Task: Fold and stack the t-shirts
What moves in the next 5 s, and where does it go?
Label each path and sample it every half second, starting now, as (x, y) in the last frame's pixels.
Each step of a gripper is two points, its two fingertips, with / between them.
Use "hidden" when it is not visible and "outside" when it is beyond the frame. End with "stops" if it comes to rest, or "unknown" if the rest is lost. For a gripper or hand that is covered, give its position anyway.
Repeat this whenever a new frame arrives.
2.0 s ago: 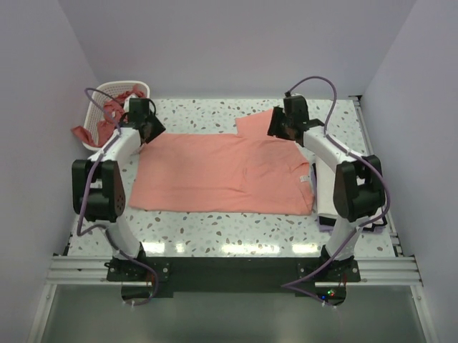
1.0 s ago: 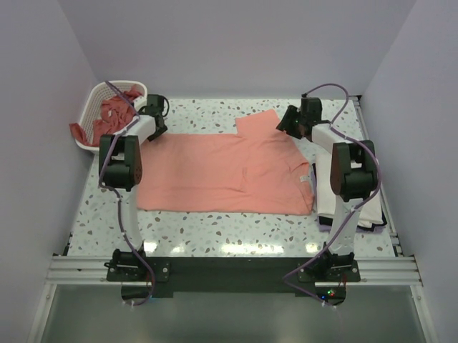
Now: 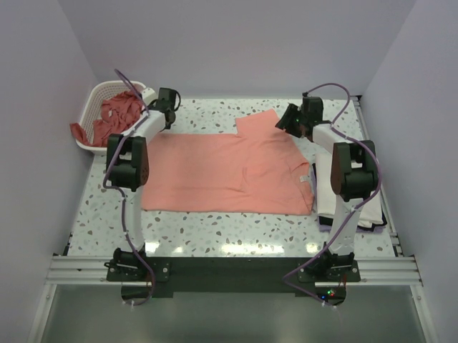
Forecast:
robot's left gripper: (154, 129)/(161, 124) (155, 133)/(162, 129) (159, 133)/(159, 133) (156, 134)/(161, 131) (153, 135)/(160, 130) (156, 135)/(157, 135) (158, 135)/(158, 135) (158, 135)/(158, 135) (159, 134)/(159, 134) stops
robot's right gripper: (277, 125)/(286, 130) (279, 126)/(288, 130) (278, 124)/(286, 129) (278, 116)/(288, 121) (276, 117)/(286, 122) (275, 117)/(285, 122) (274, 117)/(285, 121) (271, 119)/(275, 120) (280, 121)/(280, 121) (287, 116)/(287, 116) (291, 114)/(291, 114)

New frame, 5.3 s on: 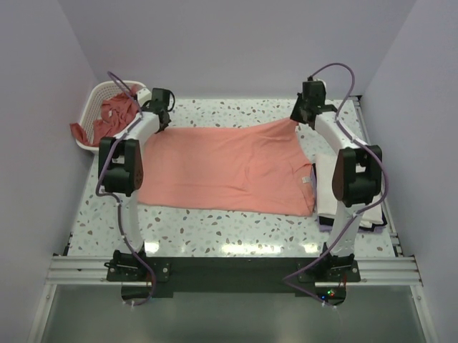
salmon pink t-shirt: (226, 169) (226, 173) (225, 180) (225, 183) stops
robot's left gripper: (158, 127)/(158, 127) (153, 139)/(153, 139) (150, 153)/(150, 153) (151, 160)/(151, 160) (150, 165)/(151, 164) (150, 161)/(153, 157) (157, 157)/(160, 154) (157, 163)/(160, 160) stops
robot's right gripper: (295, 116)/(295, 116) (300, 137)/(300, 137) (301, 162)/(301, 162) (301, 172)/(301, 172) (301, 179)/(301, 179) (294, 178)/(300, 181) (281, 161)/(292, 164) (264, 159)/(279, 160) (259, 156)/(268, 156) (258, 158)/(265, 158) (261, 159)/(263, 159)

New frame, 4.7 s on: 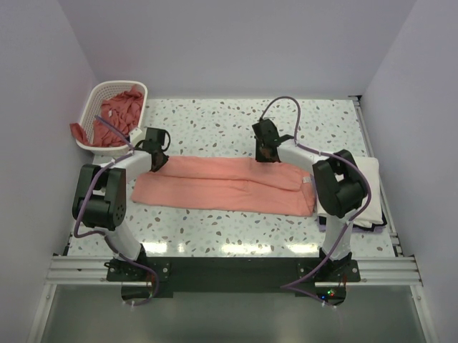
robot's left gripper: (157, 164)/(160, 162) (156, 167)/(159, 164) (156, 167)/(159, 164) (155, 168)/(158, 165) (153, 172)/(155, 169) (150, 174)/(153, 171) (156, 177)/(158, 174) (170, 173)/(174, 170) (197, 174)/(202, 172) (249, 174)/(258, 175) (262, 187)/(272, 191)
robot's right gripper: (261, 158)/(263, 158) (259, 159)/(265, 159) (258, 159)/(263, 159) (261, 161)/(262, 161) (266, 160)/(267, 160) (269, 175)/(270, 175) (264, 190)/(267, 191) (258, 188)/(260, 188) (258, 184)/(260, 185) (300, 172)/(306, 176) (302, 172)/(308, 176)

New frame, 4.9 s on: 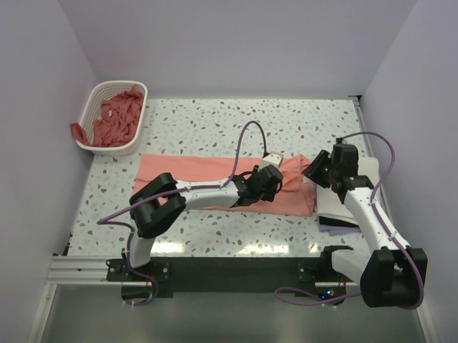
robot's left gripper: (262, 186)/(272, 190) (262, 188)/(271, 192) (264, 189)/(269, 192) (264, 191)/(266, 191) (262, 189)/(262, 189) (255, 187)/(255, 187) (247, 190)/(247, 190) (241, 195)/(246, 197) (234, 187)/(240, 188) stops
robot's right gripper: (303, 172)/(309, 176) (301, 172)/(307, 176) (300, 173)/(307, 177) (299, 173)/(305, 177) (299, 173)/(305, 177) (299, 175)/(305, 178) (297, 190)/(304, 194) (295, 199)/(301, 203) (287, 205)/(293, 209) (286, 206)/(292, 210) (291, 208)/(291, 208)

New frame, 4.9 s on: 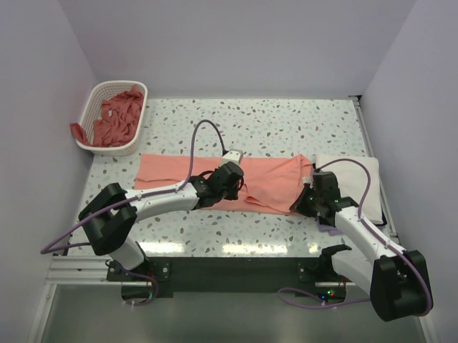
salmon pink t-shirt: (225, 184) (225, 184) (225, 184) (225, 184) (225, 184) (225, 183) (227, 185) (230, 188) (231, 189) (231, 189) (236, 171)
robot's left gripper: (231, 188)/(236, 189) (234, 187)/(239, 188) (252, 192)/(255, 193) (248, 199)/(252, 200) (217, 178)/(224, 178) (197, 195)/(201, 195) (211, 205)/(214, 205) (243, 211)/(246, 211) (233, 191)/(237, 191) (206, 226)/(208, 226) (224, 217)/(226, 216)
robot's right gripper: (291, 208)/(291, 208) (295, 210)/(295, 210) (295, 210)/(296, 210) (296, 201)/(301, 203) (285, 187)/(294, 190) (274, 189)/(283, 192) (267, 166)/(276, 168) (253, 138)/(263, 137) (252, 135)/(265, 135) (244, 161)/(258, 161) (238, 136)/(250, 136)

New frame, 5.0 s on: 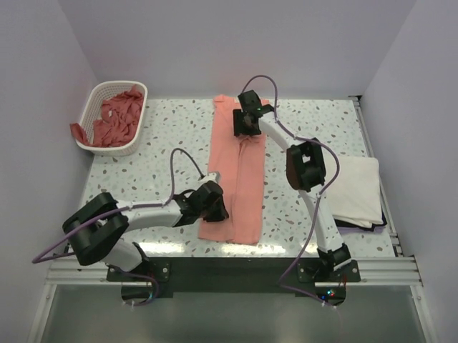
robot's left gripper: (225, 215)/(228, 215) (229, 202)/(233, 201) (205, 216)/(212, 216) (200, 225)/(208, 226) (200, 229)/(208, 229) (205, 229)/(205, 229) (206, 239)/(206, 239) (201, 241)/(208, 241) (216, 214)/(220, 214) (214, 230)/(216, 229) (208, 228)/(213, 228)
robot's right gripper: (238, 135)/(251, 134) (241, 131)/(257, 131) (252, 203)/(268, 204) (260, 226)/(272, 226) (260, 233)/(269, 235) (262, 236)/(263, 236) (268, 244)/(268, 244) (267, 245)/(274, 246) (260, 231)/(266, 232) (260, 239)/(265, 241) (266, 238)/(272, 240)

